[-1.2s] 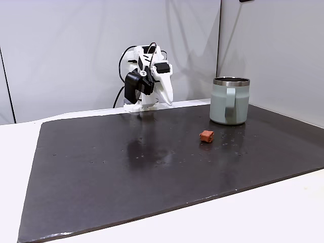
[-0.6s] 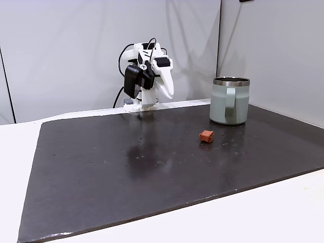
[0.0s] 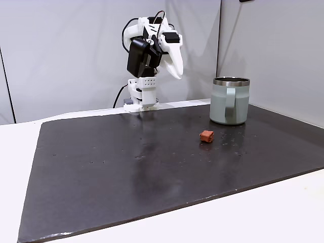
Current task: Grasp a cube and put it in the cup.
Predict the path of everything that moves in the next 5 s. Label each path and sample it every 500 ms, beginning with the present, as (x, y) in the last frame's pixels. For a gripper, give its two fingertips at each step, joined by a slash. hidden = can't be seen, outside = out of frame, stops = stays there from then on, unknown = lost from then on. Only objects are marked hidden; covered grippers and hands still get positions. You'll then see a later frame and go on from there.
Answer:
small red cube: (207, 136) (207, 136) (207, 136) (207, 136) (207, 136) (207, 136) (207, 136) (207, 136) (207, 137) (211, 112) (214, 87)
white robot gripper: (178, 78)/(181, 78) (190, 92)/(192, 93) (197, 101)/(201, 101) (202, 109)/(208, 109) (201, 116)/(213, 117) (199, 126)/(214, 130) (199, 133)/(213, 139) (201, 136)/(215, 142) (202, 139)/(216, 145) (206, 114)/(219, 118) (210, 89)/(221, 91)

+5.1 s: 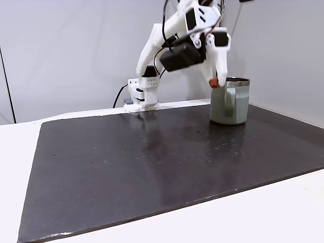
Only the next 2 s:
small red cube: (215, 83) (220, 73) (225, 64) (228, 65) hidden
white robot gripper: (211, 84)/(222, 86) (216, 75)/(227, 76) (220, 67)/(232, 66) (223, 68)/(236, 67) (223, 69)/(243, 65)

